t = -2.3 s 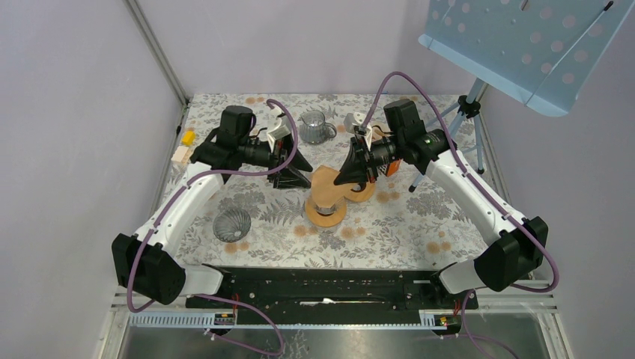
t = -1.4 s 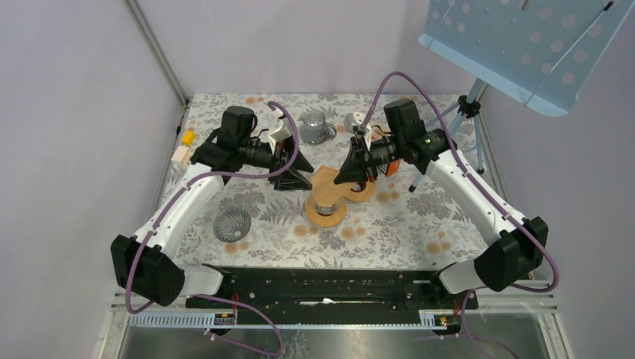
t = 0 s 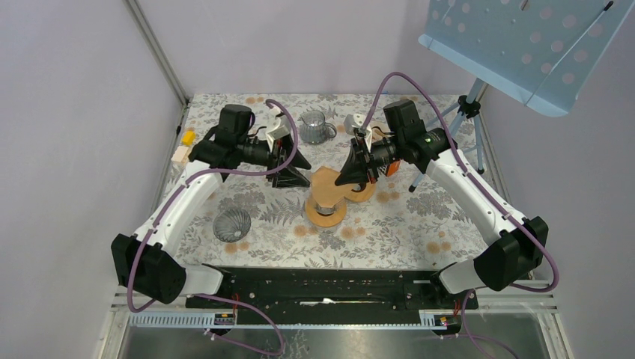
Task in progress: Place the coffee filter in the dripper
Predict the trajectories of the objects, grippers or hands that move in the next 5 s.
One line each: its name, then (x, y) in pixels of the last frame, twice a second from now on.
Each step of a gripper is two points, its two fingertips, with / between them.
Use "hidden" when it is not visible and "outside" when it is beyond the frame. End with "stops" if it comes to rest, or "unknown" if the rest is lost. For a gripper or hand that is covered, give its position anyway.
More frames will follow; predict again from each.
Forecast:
robot's left gripper: (312, 168)/(311, 183) (314, 163)/(312, 178) (308, 171)/(306, 190) (311, 179)/(308, 197) (311, 177)/(309, 192) (311, 172)/(310, 180) (311, 174)/(310, 179) (311, 176)/(310, 182) (312, 181)/(312, 183) stops

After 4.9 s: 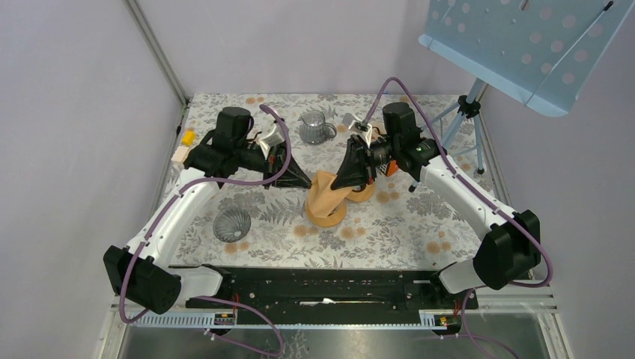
brown paper coffee filter: (326, 194) (326, 193) (326, 192) (326, 194) (325, 187) (322, 169) (314, 132) (311, 134) (313, 135) (315, 134) (318, 135)
robot's left gripper: (312, 185)/(312, 185) (315, 183)/(314, 183) (317, 178)/(315, 188) (318, 175)/(316, 187) (320, 183)/(319, 188) (318, 163)/(318, 163) (310, 130)/(310, 130) stops
robot's right gripper: (330, 187)/(330, 187) (330, 186)/(330, 186) (330, 188)/(330, 188) (331, 188)/(331, 188) (329, 184)/(329, 184) (327, 161)/(331, 144) (320, 138)/(333, 120) (309, 147)/(322, 129) (312, 141)/(322, 130) (318, 136)/(326, 127) (326, 129)/(328, 127)

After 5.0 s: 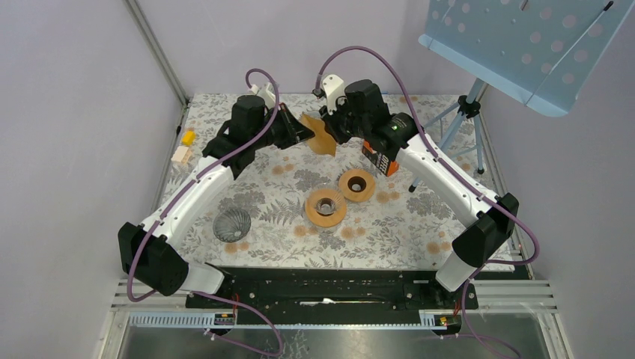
brown paper coffee filter: (319, 135) (317, 137) (315, 137) (320, 135) (329, 153) (334, 171) (332, 188) (325, 192) stops
robot's left gripper: (313, 133)/(313, 133) (309, 134)/(309, 134) (303, 135)/(303, 135) (298, 136)/(308, 133) (277, 141)/(297, 148) (279, 161)/(289, 186) (277, 158)/(290, 181) (276, 166)/(291, 184) (284, 163)/(300, 178) (301, 172)/(318, 188) (302, 170)/(319, 186)
robot's right gripper: (326, 129)/(328, 127) (326, 129)/(326, 129) (330, 125)/(330, 125) (333, 128)/(333, 128) (335, 146)/(335, 146) (337, 169)/(337, 169) (335, 186)/(335, 186) (329, 191)/(331, 180) (338, 193)/(345, 175) (338, 195)/(346, 179) (336, 197)/(344, 182)

